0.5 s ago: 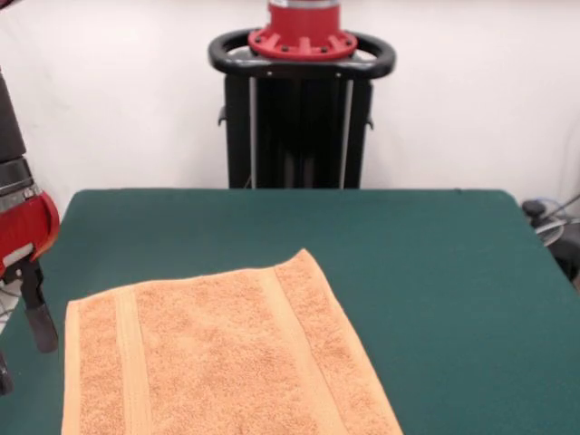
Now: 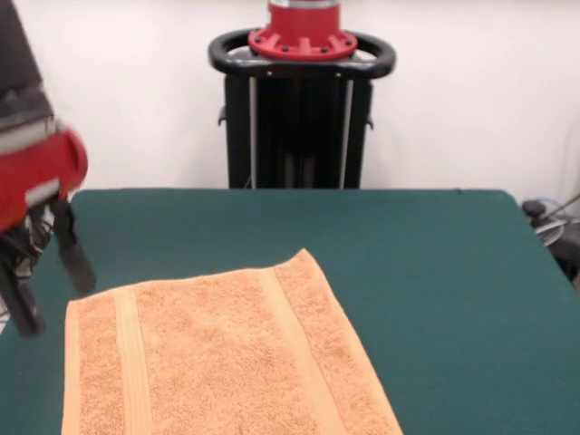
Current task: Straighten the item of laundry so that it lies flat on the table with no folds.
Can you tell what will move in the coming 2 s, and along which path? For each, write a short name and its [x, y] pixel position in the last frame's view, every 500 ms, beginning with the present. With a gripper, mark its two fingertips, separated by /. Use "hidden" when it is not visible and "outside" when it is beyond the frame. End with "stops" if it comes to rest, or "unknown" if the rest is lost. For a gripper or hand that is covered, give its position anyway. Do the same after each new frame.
gripper: [90, 279]/[57, 307] [37, 48]/outside outside outside outside

